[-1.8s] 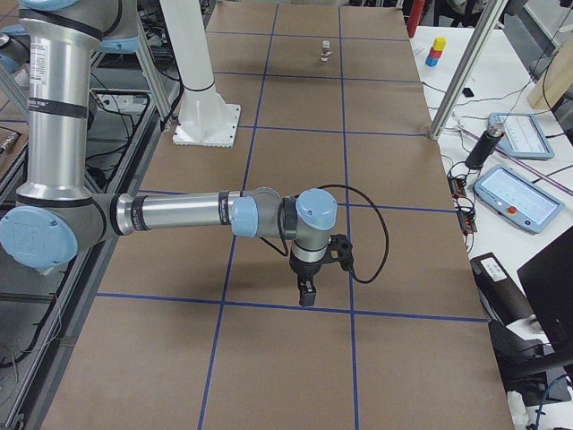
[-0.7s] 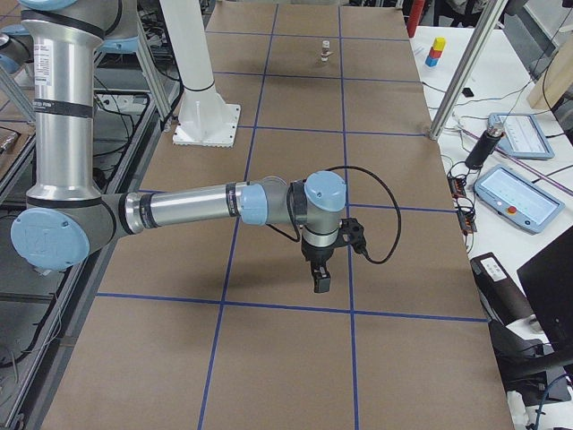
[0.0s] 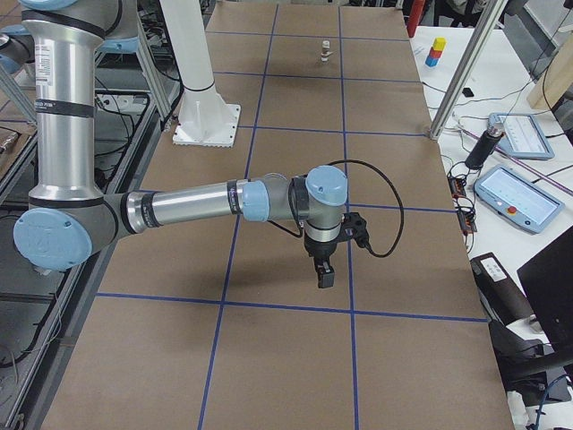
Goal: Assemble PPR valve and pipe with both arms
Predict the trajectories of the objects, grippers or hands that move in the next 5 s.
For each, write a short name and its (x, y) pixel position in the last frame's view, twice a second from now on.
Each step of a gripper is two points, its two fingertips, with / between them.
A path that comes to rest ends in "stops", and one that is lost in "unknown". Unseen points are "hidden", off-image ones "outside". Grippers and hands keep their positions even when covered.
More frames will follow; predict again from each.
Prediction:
white PPR valve: (326, 51) (326, 51) (326, 51) (326, 51) (328, 54) (331, 59) (335, 63) (331, 86) (325, 114) (323, 122) (323, 124)
robot's left gripper: outside/(328, 6) (331, 25)/(324, 31) (327, 44)/(321, 51) (326, 46)/(320, 54) (326, 49)/(321, 55) (327, 51)/(324, 54) (335, 58)/(334, 61) (328, 84)/(328, 88) (321, 111)/(322, 116) (321, 120)/(323, 125) (321, 119)/(322, 125)

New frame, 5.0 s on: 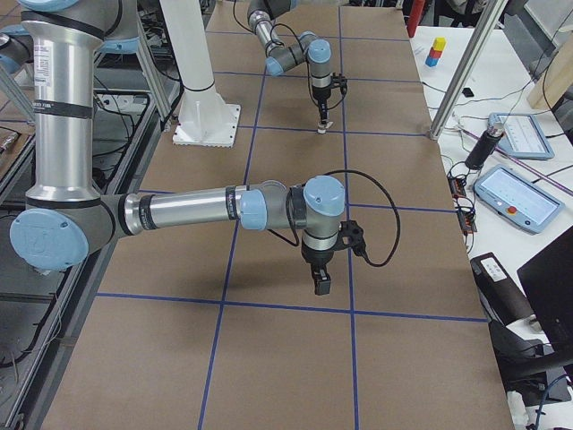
robot's left gripper: (321, 119)/(322, 125) (321, 113)/(322, 125) (325, 83)/(322, 95) (340, 32)/(332, 42) outside outside stops
robot's right gripper: (310, 263)/(319, 292) (310, 263)/(319, 292) (309, 263)/(317, 292) (312, 247)/(317, 277) (311, 222)/(312, 250) (306, 210)/(305, 234) (302, 204)/(300, 226) (305, 205)/(303, 224) (303, 207)/(302, 224) (300, 211)/(299, 225) (300, 214)/(299, 226)

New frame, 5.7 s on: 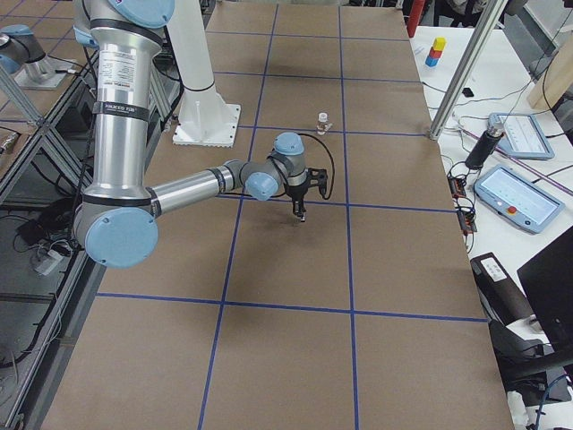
small metal pipe fitting: (303, 217) (315, 183) (327, 149) (334, 124) (332, 118) (328, 114) (324, 110) stops
robot's right gripper: (301, 211)/(301, 217) (313, 187)/(312, 193) (327, 142)/(326, 148) (335, 118)/(333, 122) (339, 100)/(337, 104) (329, 100)/(327, 103) (325, 105)/(322, 108) stops

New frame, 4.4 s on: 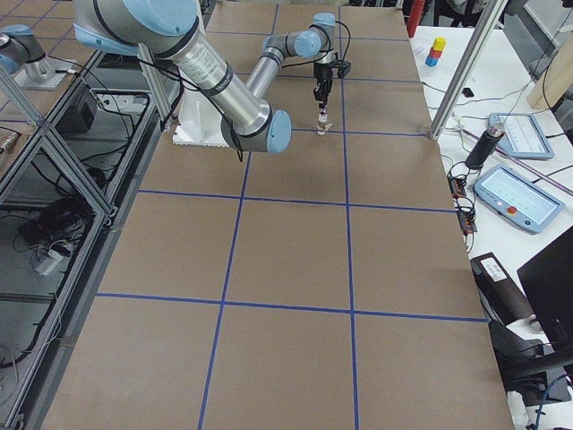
robot's right gripper: (324, 107)/(321, 109) (323, 107)/(321, 110) (323, 107)/(320, 111) (329, 97)/(321, 107) (356, 96)/(350, 109) (386, 140)/(388, 157) (382, 209)/(392, 234) (345, 274)/(353, 305) (334, 285)/(339, 318) (337, 279)/(340, 312) (336, 279)/(339, 312)

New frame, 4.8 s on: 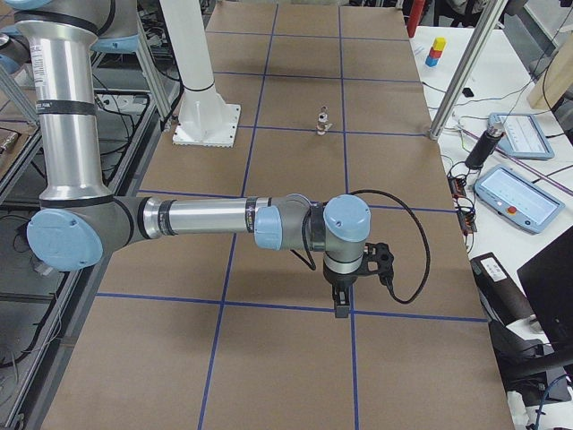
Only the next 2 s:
robot's right gripper: (337, 278)/(340, 312) (335, 281)/(338, 314) (330, 286)/(334, 319) stops

